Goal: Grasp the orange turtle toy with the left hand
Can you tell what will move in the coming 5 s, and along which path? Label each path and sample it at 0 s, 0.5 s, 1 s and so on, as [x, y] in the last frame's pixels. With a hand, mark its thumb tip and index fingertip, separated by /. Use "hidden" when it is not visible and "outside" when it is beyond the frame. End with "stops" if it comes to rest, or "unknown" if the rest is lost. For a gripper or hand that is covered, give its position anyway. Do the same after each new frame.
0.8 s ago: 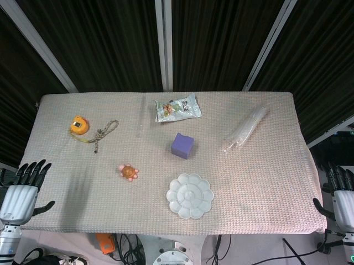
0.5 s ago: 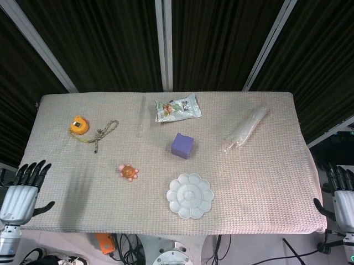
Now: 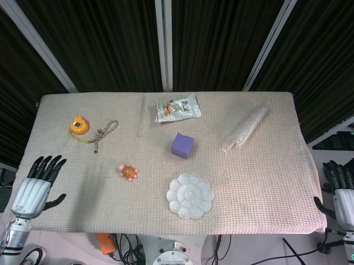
left robot hand: [65, 195]/[66, 160] [107, 184]/[117, 159] [118, 178]/[129, 159] [122, 178]/[132, 164] [126, 178]/[130, 169] [126, 175]/[128, 167] [125, 176]/[128, 166] [125, 177]/[128, 167] [126, 177]/[127, 170] [124, 178]/[130, 162] [124, 177]/[128, 166]
right robot hand: [315, 197]/[324, 163] [318, 198]/[327, 164] [324, 198]/[326, 167] stops

